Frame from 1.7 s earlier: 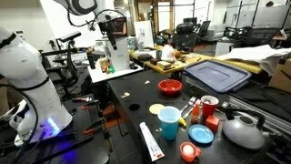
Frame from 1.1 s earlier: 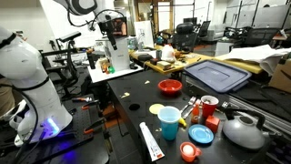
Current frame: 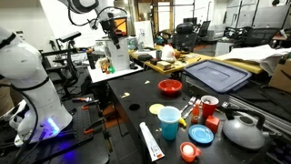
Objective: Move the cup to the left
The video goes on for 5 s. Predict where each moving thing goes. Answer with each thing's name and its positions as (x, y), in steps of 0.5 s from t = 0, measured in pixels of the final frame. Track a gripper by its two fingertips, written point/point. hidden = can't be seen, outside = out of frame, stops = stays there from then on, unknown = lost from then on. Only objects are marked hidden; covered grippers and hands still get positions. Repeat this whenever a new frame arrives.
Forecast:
gripper: (119, 48)/(116, 44) (127, 49)/(124, 45) (135, 52)/(131, 48) (140, 59)/(134, 57) (146, 72)/(137, 70) (159, 79)/(146, 76) (166, 93)/(152, 88) (174, 110)/(159, 103) (174, 115)/(161, 106) (170, 119)/(162, 114) (170, 116)/(170, 116)

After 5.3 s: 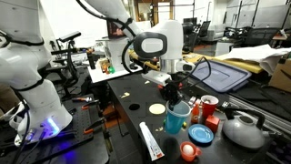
blue plastic cup: (176, 117) (164, 93) (151, 76) (143, 69) (137, 68) (131, 68) (128, 70) (126, 71) (123, 72) (119, 72) (115, 73)
gripper: (171, 111)/(171, 111) (160, 90)/(160, 90) (147, 72)/(147, 72) (140, 66)/(139, 66) (134, 65)/(133, 65) (129, 66)/(129, 66) (125, 67)/(125, 67) (122, 69)/(122, 69) (121, 70)/(121, 70) (117, 70)/(117, 70) (112, 71)/(112, 71)

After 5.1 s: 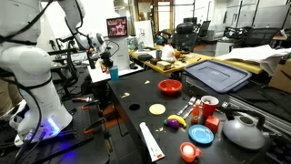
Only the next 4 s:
gripper: (112, 71)/(111, 71) (114, 71)/(111, 72) (117, 69)/(111, 70) (111, 59)/(105, 58) (117, 47)/(111, 45) (128, 45)/(124, 44) (134, 40)/(131, 40) (138, 34)/(132, 35) (143, 29)/(134, 31)

